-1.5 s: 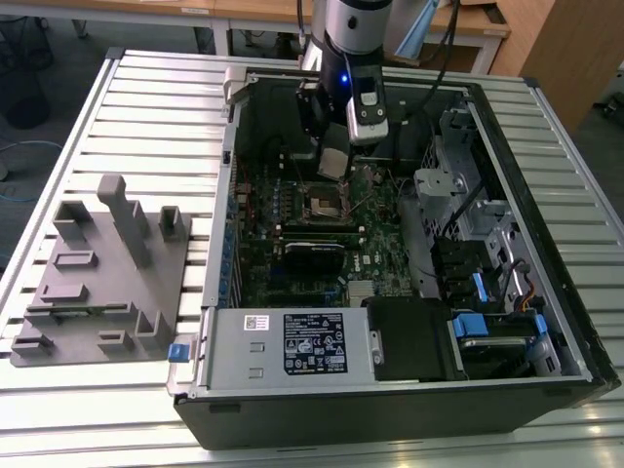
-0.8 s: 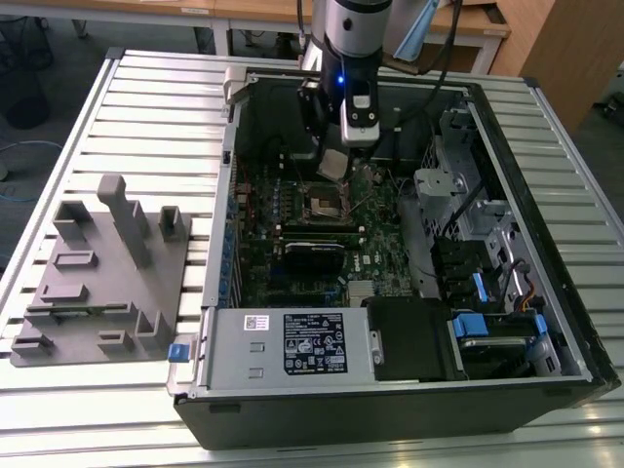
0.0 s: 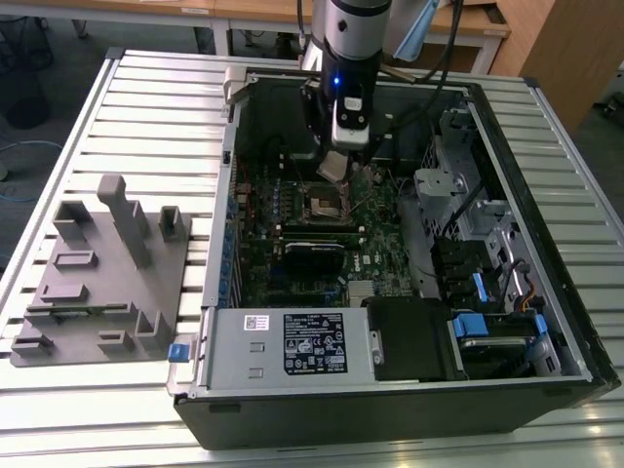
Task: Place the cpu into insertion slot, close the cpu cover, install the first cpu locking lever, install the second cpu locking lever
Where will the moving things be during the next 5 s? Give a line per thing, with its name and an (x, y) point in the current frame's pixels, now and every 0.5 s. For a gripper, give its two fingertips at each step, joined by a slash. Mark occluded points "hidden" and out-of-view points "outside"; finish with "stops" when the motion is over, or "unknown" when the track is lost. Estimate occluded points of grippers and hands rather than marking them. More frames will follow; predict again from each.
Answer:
black robot gripper: (322, 160)/(346, 175) (322, 160)/(345, 177) (323, 160)/(345, 179) (324, 160)/(344, 181) (326, 160)/(343, 183) (326, 161)/(343, 185) stops

